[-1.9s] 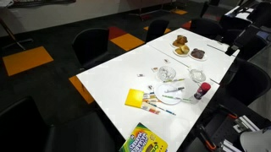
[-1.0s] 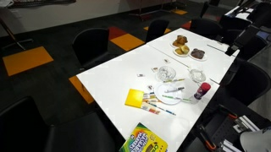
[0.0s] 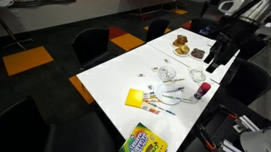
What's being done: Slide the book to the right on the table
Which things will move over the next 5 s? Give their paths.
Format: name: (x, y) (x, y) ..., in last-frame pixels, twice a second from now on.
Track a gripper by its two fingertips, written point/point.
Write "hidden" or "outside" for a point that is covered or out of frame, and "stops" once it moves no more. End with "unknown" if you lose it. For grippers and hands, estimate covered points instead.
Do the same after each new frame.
gripper: (205, 62)/(208, 71) (180, 89)/(184, 103) (160, 105)/(158, 122) (146, 117)/(141, 136) (148, 118)/(140, 135) (142, 128)/(136, 135) (119, 150)/(119, 150) outside outside outside outside

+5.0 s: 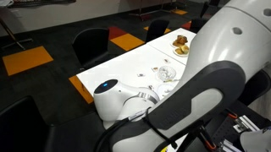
yellow and green Crayola marker box: (143, 146) hidden hidden (148, 137) (148, 136) (149, 135) (149, 135) (149, 134) (151, 132) (154, 126) (156, 119)
gripper: outside outside outside (133, 150)/(133, 150) (133, 135)/(133, 135) (131, 139)/(131, 139) (129, 150)/(129, 150) (136, 150)/(136, 150) (144, 150)/(144, 150) (156, 144)/(156, 145) (168, 136)/(168, 136)

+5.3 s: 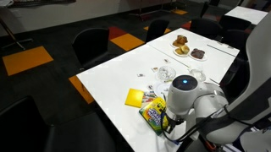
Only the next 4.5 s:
yellow and green Crayola marker box: (156, 115) (155, 108) (154, 108) (153, 108) (153, 108) (153, 107) (152, 100) stops
yellow sleeve with markers: (140, 99) (135, 96) (134, 96) (134, 96) (134, 96) (134, 96) (131, 94) stops
white plastic plate: (168, 92) (168, 91) (167, 91) (167, 91) (167, 91) (166, 91) (166, 88) stops
green marker: (174, 96) (173, 90) (174, 87) (174, 87) (174, 87) (174, 86) (173, 84) stops
grey marker: (174, 90) hidden hidden hidden hidden (173, 86) (173, 84) (173, 81) stops
small picture card: (150, 87) (149, 85) (149, 84) (149, 84) (149, 84) (149, 84) (148, 81) stops
gripper: (170, 128)/(170, 128) (170, 111)/(170, 111) (164, 104)/(164, 105) (159, 118)/(159, 118) (163, 120)/(163, 120) (164, 115)/(164, 115) (164, 105)/(163, 105) (164, 103)/(164, 103) (159, 103)/(158, 103) (160, 107)/(160, 107)

